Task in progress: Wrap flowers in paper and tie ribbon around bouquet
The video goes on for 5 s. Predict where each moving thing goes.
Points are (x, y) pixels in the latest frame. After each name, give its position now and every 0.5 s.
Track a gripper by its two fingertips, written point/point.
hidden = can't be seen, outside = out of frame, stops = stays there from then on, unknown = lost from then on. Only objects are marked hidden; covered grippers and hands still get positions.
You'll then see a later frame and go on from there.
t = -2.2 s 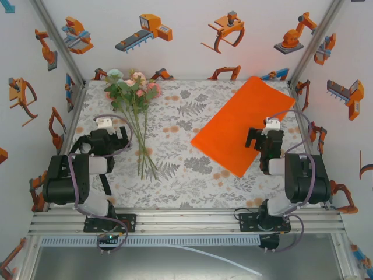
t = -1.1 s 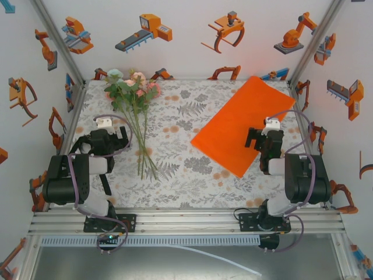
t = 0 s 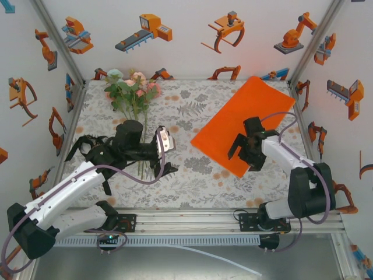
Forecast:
orange wrapping paper: (242, 125) (242, 125) (241, 125) (241, 125) (244, 125) (244, 125) (244, 125) (245, 125) (247, 125) (248, 125) (250, 124)
robot's left gripper: (176, 140)/(181, 164) (175, 142)/(179, 166) (175, 141)/(179, 166) (175, 141)/(179, 166) (175, 142)/(179, 166) (182, 142)/(185, 165) (205, 135)/(204, 154) (211, 139)/(209, 152) (212, 142)/(210, 149) (214, 144)/(214, 144) (215, 133)/(215, 133)
robot's right gripper: (236, 151)/(253, 162) (237, 157)/(250, 165) (241, 158)/(247, 162) (238, 157)/(251, 165) (241, 158)/(247, 161) (246, 154)/(254, 157) (246, 141)/(260, 147) (249, 141)/(263, 147) (250, 141)/(264, 147) (250, 142)/(264, 148) (268, 139)/(279, 156)

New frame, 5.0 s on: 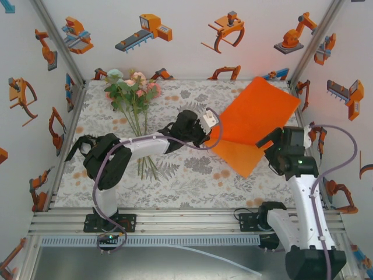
orange wrapping paper: (250, 124) (250, 125) (252, 140) (242, 145) (229, 146) (226, 147) (227, 147) (226, 147) (226, 138) (229, 128) (236, 139)
robot's left gripper: (215, 133)/(215, 133) (214, 133)/(214, 133) (206, 131)/(216, 144) (165, 123)/(183, 132) (163, 138)/(180, 145) (191, 138)/(206, 146) (207, 150)/(218, 157) (217, 156)/(224, 160) (213, 133)/(213, 133) (177, 102)/(177, 102) (164, 105)/(176, 106)
robot's right gripper: (268, 139)/(279, 156) (262, 133)/(265, 151) (263, 127)/(263, 127) (196, 124)/(196, 124) (165, 103)/(179, 103) (239, 137)/(249, 143) (235, 147)/(240, 151) (233, 146)/(237, 149) (233, 148)/(237, 152) (244, 157)/(244, 157) (247, 161)/(251, 166)

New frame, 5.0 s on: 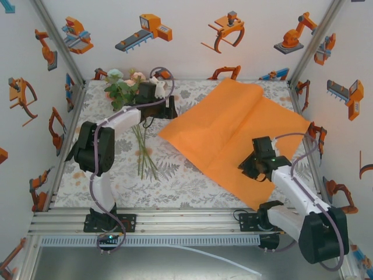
orange wrapping paper: (236, 139) (237, 137) (234, 135) (228, 136) (228, 138) (226, 139) (224, 139) stops
peach flower stem: (136, 105) (136, 105) (136, 105) (136, 105) (136, 105) (136, 105) (136, 105) (135, 105) (131, 105) (129, 95) (161, 81)
pink flower stem: (147, 110) (147, 110) (147, 110) (147, 110) (147, 110) (147, 110) (147, 110) (146, 110) (141, 111) (137, 112) (136, 113)
pale blue flower stem: (125, 103) (125, 103) (125, 103) (125, 103) (125, 103) (125, 103) (125, 103) (124, 103) (121, 104) (117, 107) (117, 108)
robot's left gripper: (164, 105)/(176, 106) (199, 113)/(208, 115) (193, 134)/(200, 134) (177, 126)/(183, 125) (181, 133)/(187, 133) (173, 138)/(183, 136) (106, 116)/(119, 108) (90, 144)/(106, 130) (90, 146)/(108, 133) (91, 144)/(108, 132) (99, 136)/(116, 127)
robot's right gripper: (247, 162)/(251, 166) (271, 148)/(276, 155) (273, 153)/(277, 160) (265, 157)/(270, 164) (261, 155)/(266, 161) (257, 134)/(264, 139) (172, 128)/(183, 127) (135, 135)/(145, 131) (139, 134)/(139, 134) (139, 128)/(139, 128) (151, 110)/(151, 110)

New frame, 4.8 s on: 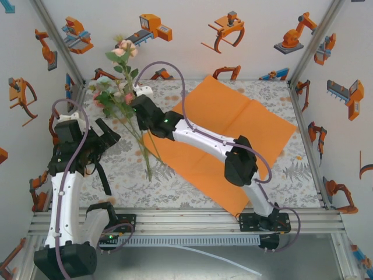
peach flower stem: (131, 78) (205, 85) (219, 98) (219, 104) stops
pale blue flower stem: (117, 108) (117, 108) (117, 108) (117, 108) (117, 108) (118, 107) (122, 101) (121, 81) (178, 73) (205, 84) (209, 89)
white flower stem: (125, 110) (126, 110) (126, 110) (126, 110) (126, 110) (127, 109) (130, 104) (131, 86) (187, 77) (214, 87) (217, 92)
robot's left gripper: (92, 140)/(110, 128) (127, 128)/(143, 127) (132, 126)/(149, 125) (111, 129)/(127, 122) (117, 122)/(127, 117) (120, 120)/(129, 116) (126, 117)/(126, 117) (124, 98)/(124, 98) (185, 86)/(185, 86) (216, 100)/(216, 100) (212, 106)/(219, 104)
robot's right gripper: (141, 111)/(141, 111) (205, 109)/(205, 109) (219, 121)/(219, 121) (216, 115)/(224, 115) (218, 116)/(228, 117) (220, 116)/(230, 117) (225, 113)/(236, 115) (228, 112)/(242, 114) (243, 111)/(257, 118) (243, 120)/(256, 126) (243, 122)/(256, 128)

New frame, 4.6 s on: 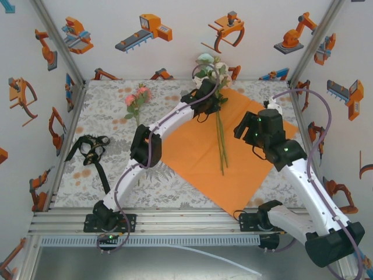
pink flower stem: (138, 115) (138, 115) (138, 115) (138, 115) (138, 115) (139, 111) (146, 91) (200, 81) (212, 91) stops
pale blue flower stem: (210, 86) (209, 90) (208, 93) (207, 97) stops
white flower stem: (218, 90) (217, 93) (216, 96) (215, 99) stops
robot's left gripper: (216, 101)/(216, 101) (212, 105)/(220, 103) (156, 68)/(168, 63) (128, 111)/(139, 110) (133, 120)/(140, 120) (135, 121)/(136, 120) (144, 101)/(144, 101) (206, 79)/(206, 79) (207, 95)/(211, 93) (197, 82)/(208, 80) (202, 153)/(207, 173)
robot's right gripper: (243, 121)/(256, 127) (244, 123)/(257, 128) (225, 119)/(237, 122) (209, 120)/(222, 123) (214, 118)/(229, 121) (215, 118)/(229, 122) (218, 117)/(233, 121) (224, 120)/(239, 124) (223, 125)/(238, 129) (247, 124)/(263, 133) (250, 171)/(263, 183)

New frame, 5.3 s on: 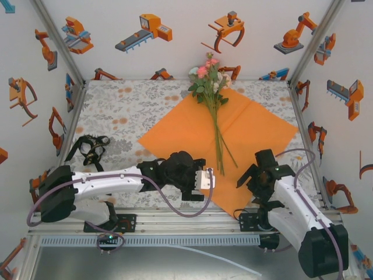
orange wrapping paper: (220, 141) (220, 141) (220, 140) (219, 136) (218, 134) stops
robot's left gripper: (209, 171)/(207, 193) (212, 169)/(212, 192) (220, 180)/(219, 202) (224, 179)/(225, 183) (228, 154)/(229, 157) (223, 149)/(225, 152) (221, 145)/(222, 147) (219, 141)/(219, 141) (218, 140)/(218, 140) (215, 137)/(222, 142) (209, 133)/(215, 137)
robot's right gripper: (246, 182)/(258, 194) (247, 177)/(254, 184) (248, 173)/(249, 174) (249, 160)/(257, 171) (262, 152)/(271, 160) (243, 159)/(252, 166) (242, 159)/(251, 166) (238, 157)/(247, 163) (229, 151)/(237, 157) stops

